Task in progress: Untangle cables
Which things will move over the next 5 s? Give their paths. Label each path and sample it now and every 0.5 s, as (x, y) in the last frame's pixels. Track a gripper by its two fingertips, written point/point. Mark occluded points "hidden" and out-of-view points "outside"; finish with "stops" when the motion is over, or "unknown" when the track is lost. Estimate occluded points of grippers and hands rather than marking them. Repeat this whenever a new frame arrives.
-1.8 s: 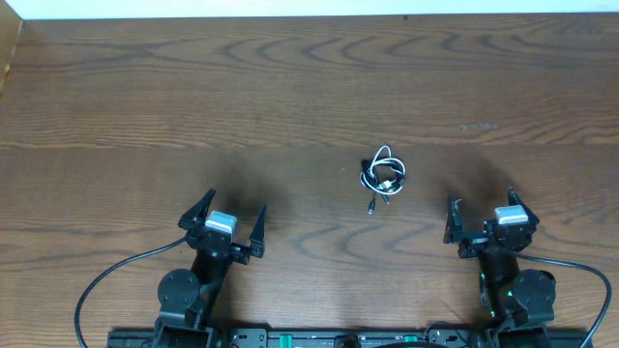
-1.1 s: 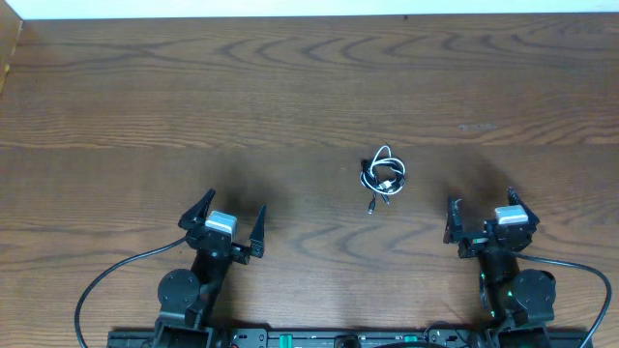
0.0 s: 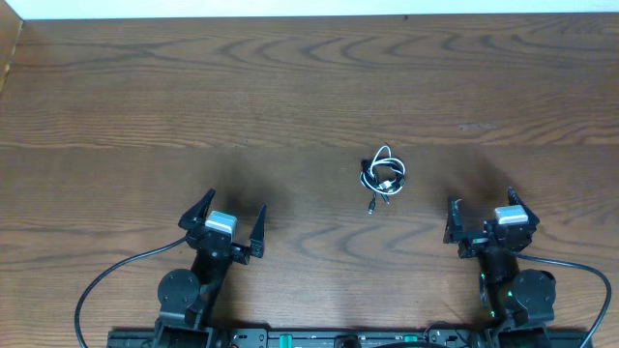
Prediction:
robot's left gripper: (215, 191)/(263, 207) (215, 191)/(263, 207) (215, 191)/(263, 207) (215, 191)/(263, 207) (215, 191)/(263, 207) (217, 195)/(264, 209) (223, 196)/(268, 207) (231, 188)/(276, 195) (232, 208)/(276, 213) (245, 152)/(285, 157) (271, 127)/(312, 132)
robot's right gripper: (451, 198)/(506, 191) (451, 198)/(506, 191) (451, 198)/(506, 191) (451, 198)/(506, 191) (451, 198)/(506, 191) (452, 197)/(504, 193) (446, 205)/(495, 205) (437, 194)/(486, 194) (428, 192)/(476, 188) (423, 193)/(469, 187) (422, 193)/(468, 188)

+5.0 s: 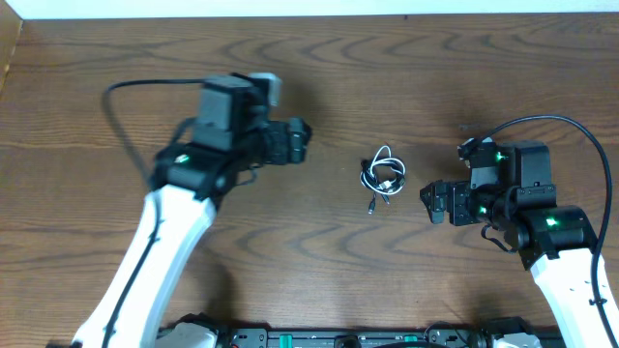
white cable: (384, 173) (384, 173) (384, 173) (381, 187) (378, 200) (370, 216) (375, 221) (379, 224) (382, 227) stops
black cable: (381, 180) (381, 180) (381, 180) (376, 192) (371, 204) (363, 215) (369, 218) (374, 220) (377, 222) stops
robot's left gripper: (271, 127)/(312, 132) (323, 160)/(357, 163) (347, 183)/(373, 177) (362, 189)/(376, 185) (355, 204)/(356, 204) (352, 203)/(354, 204) (363, 208)/(364, 209) (368, 212)/(369, 213) (375, 213)/(376, 214) stops
robot's right gripper: (422, 193)/(468, 188) (422, 194)/(468, 188) (422, 194)/(468, 188) (422, 196)/(468, 191) (422, 198)/(468, 193) (420, 197)/(465, 191) (396, 201)/(433, 196) (385, 199)/(415, 210) (382, 204)/(402, 212) (389, 212)/(409, 220) (409, 222)/(409, 222)

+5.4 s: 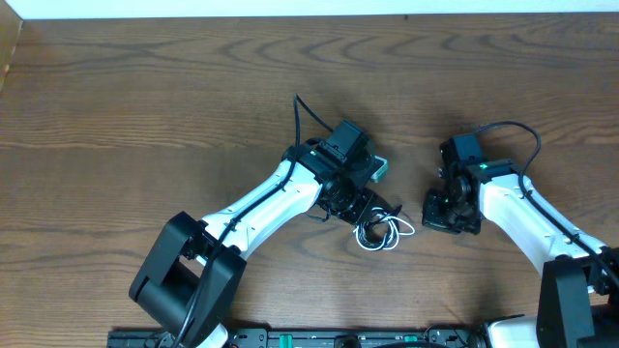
robot's right gripper: (433, 224)/(434, 224) (398, 232)/(422, 229) (389, 231)/(412, 225) (394, 228)/(406, 225) (401, 229)/(408, 228) (439, 228)/(439, 228) (414, 206)/(457, 215) (412, 193)/(451, 202) (392, 185)/(419, 197) (393, 195)/(411, 206) (398, 205)/(406, 211)

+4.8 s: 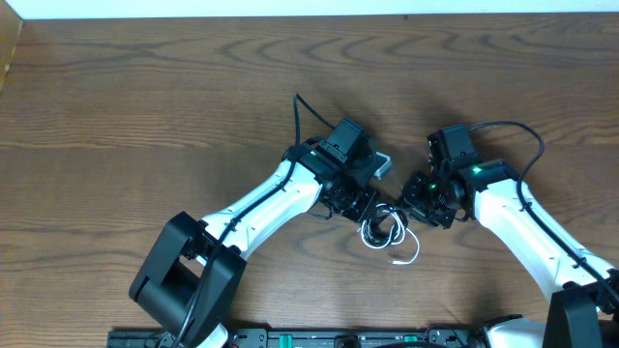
white cable: (387, 232) (388, 233) (384, 237) (384, 235) (381, 234) (377, 233) (376, 233) (374, 233) (374, 232) (373, 234) (374, 238)
robot's left gripper: (374, 214)/(375, 214) (376, 215)/(377, 216) (375, 216)/(376, 217) (364, 220)/(365, 221) (362, 220)/(363, 220) (350, 214)/(352, 215) stops
robot's right gripper: (397, 204)/(408, 212) (395, 209)/(402, 214) (401, 224)/(401, 224) (428, 223)/(428, 223) (446, 216)/(465, 226) (419, 215)/(448, 228) (392, 206)/(417, 217) (396, 202)/(420, 210) (411, 197)/(436, 203) (424, 201)/(460, 211) (384, 198)/(420, 195)

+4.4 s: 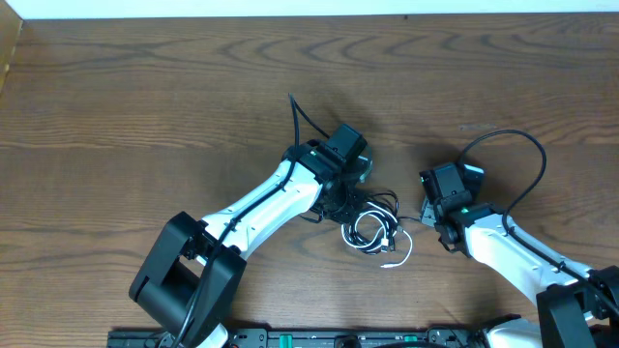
black cable: (375, 222) (374, 227) (373, 231) (372, 235) (372, 234) (379, 226) (385, 221) stops
robot's left gripper: (349, 214)/(350, 215) (349, 215)/(350, 215) (352, 216)/(354, 216) (355, 217)/(356, 218) (344, 219)/(346, 220) (327, 208)/(341, 212) (329, 212)/(351, 218) (338, 217)/(361, 218) (340, 224)/(362, 219) (341, 229)/(363, 224) (350, 232)/(368, 229)
robot's right gripper: (434, 204)/(466, 214) (384, 197)/(422, 194) (383, 205)/(418, 194) (391, 212)/(427, 200) (414, 208)/(452, 205) (438, 202)/(478, 212) stops

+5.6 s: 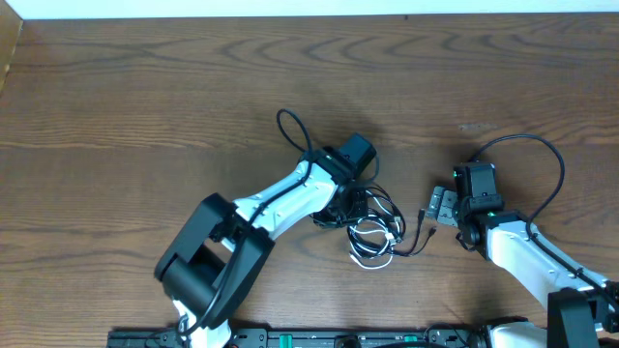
white cable: (374, 233) (375, 238) (369, 230) (363, 222) (363, 215) (370, 210) (377, 205) (363, 210) (358, 212) stops
black cable: (383, 228) (383, 226) (378, 223) (373, 220) (370, 215) (372, 210) (373, 205) (360, 215) (350, 221) stops
robot's left gripper: (351, 222)/(353, 222) (355, 215)/(356, 215) (363, 213)/(365, 214) (387, 204)/(389, 205) (406, 201)/(407, 202) (409, 199)/(411, 199) (354, 182)/(356, 182) (305, 176)/(309, 176) (296, 172)/(324, 175) (328, 178)/(354, 183) (338, 203)/(362, 207)
robot's right gripper: (437, 200)/(478, 211) (389, 205)/(423, 201) (382, 225)/(413, 215) (389, 223)/(422, 213) (380, 222)/(412, 212) (388, 216)/(421, 212) (410, 219)/(447, 220) (411, 219)/(448, 220) (410, 218)/(450, 219) (397, 211)/(439, 210) (396, 214)/(432, 213)

